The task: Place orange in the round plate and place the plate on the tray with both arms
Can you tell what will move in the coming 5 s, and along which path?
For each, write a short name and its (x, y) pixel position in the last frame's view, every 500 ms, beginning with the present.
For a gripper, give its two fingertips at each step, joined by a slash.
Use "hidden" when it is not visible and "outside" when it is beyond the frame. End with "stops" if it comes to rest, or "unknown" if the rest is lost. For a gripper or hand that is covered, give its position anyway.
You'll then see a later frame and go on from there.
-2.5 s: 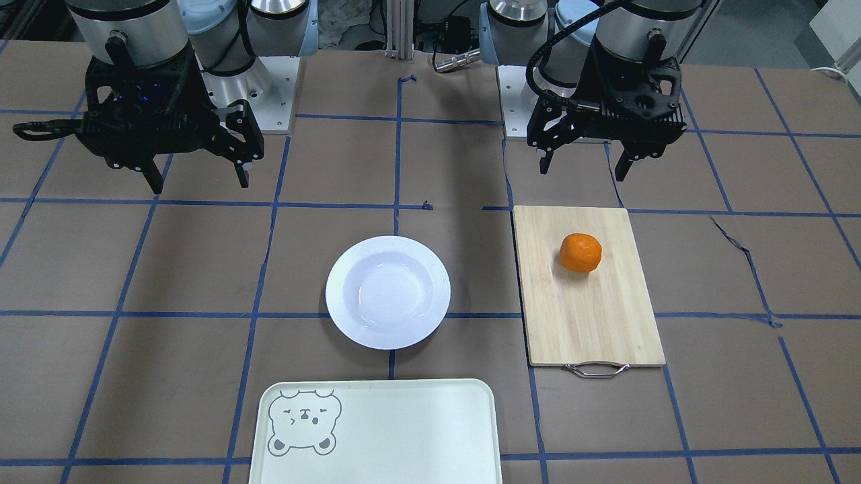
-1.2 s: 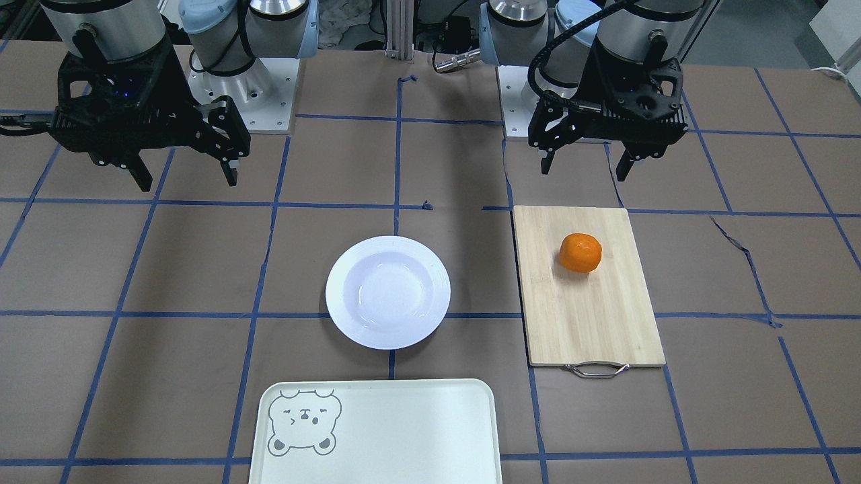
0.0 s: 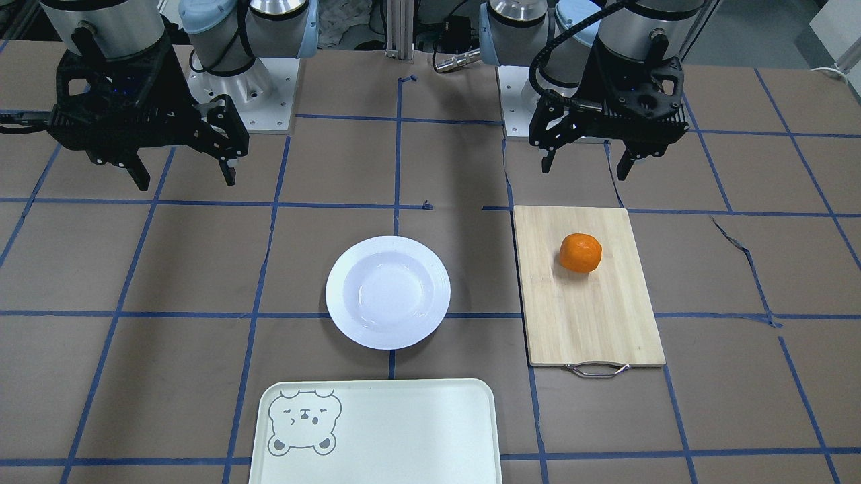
orange: (580, 253) (580, 253) (580, 253) (580, 253) (579, 258) (578, 263) (544, 264) (477, 261) (436, 267) (395, 272) (391, 272)
robot's left gripper: (617, 174)/(548, 168) (616, 176)/(548, 171) (613, 196)/(558, 195) (612, 222)/(564, 222) (602, 242)/(558, 241) (597, 254)/(562, 253) (566, 262)/(530, 261) (471, 252)/(436, 255) (416, 263)/(382, 267) (415, 268)/(368, 273) (446, 236)/(393, 240)

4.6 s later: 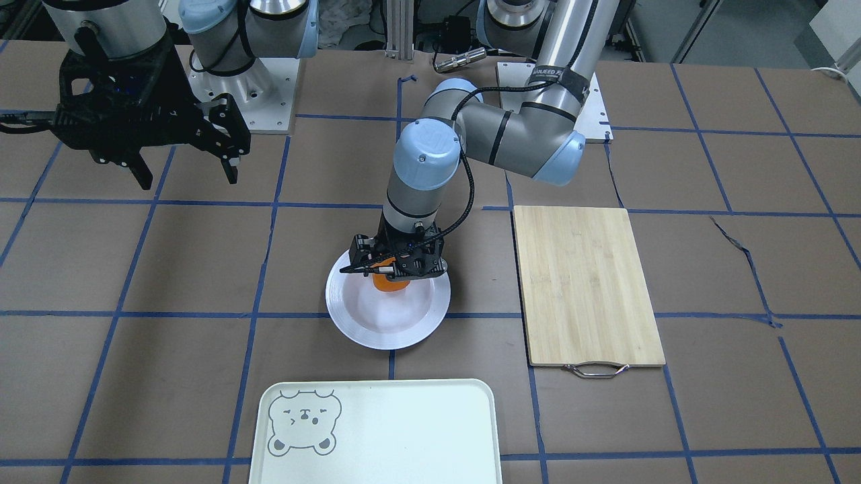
robot's left gripper: (417, 266)/(370, 272) (451, 229)/(397, 233) (472, 168)/(412, 171) (505, 139)/(443, 138) (584, 159)/(518, 155) (592, 165)/(528, 159) (598, 165)/(534, 160) stops
robot's right gripper: (233, 180)/(155, 185) (235, 184)/(158, 189) (267, 197)/(200, 207) (313, 250)/(260, 263) (342, 283)/(297, 296) (359, 282)/(317, 294) (372, 282)/(330, 291) (371, 285)/(335, 292) (359, 289)/(350, 291) stops

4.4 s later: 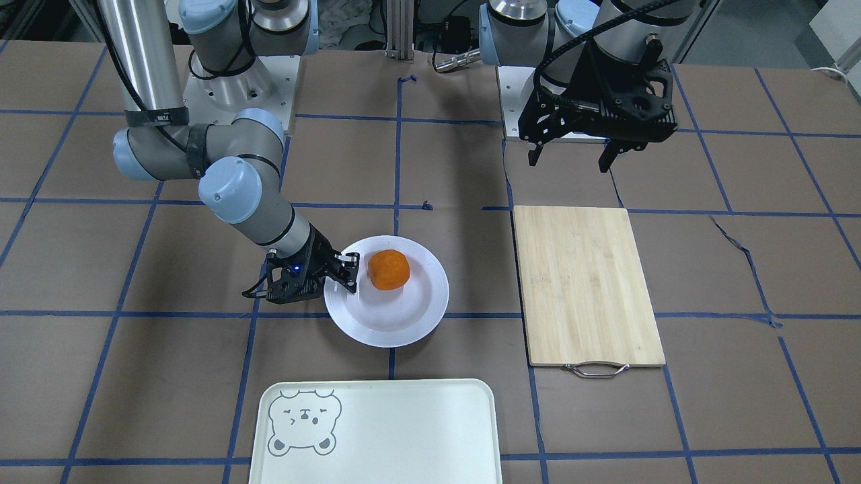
orange: (389, 269) (402, 280) (416, 291) (425, 326) (431, 384) (432, 418) (427, 430) (411, 425) stops
white round plate: (386, 290) (389, 298) (393, 306) (396, 337) (400, 392) (402, 423) (401, 433) stops
robot's right gripper: (357, 290)/(351, 291) (356, 294)/(353, 295) (360, 299)/(357, 299) (363, 319)/(360, 319) (367, 399)/(364, 398) (366, 429)/(362, 429) (360, 433)/(344, 430) (298, 443)/(260, 439) (235, 338)/(172, 332) (205, 187)/(127, 186) (209, 166)/(131, 165)

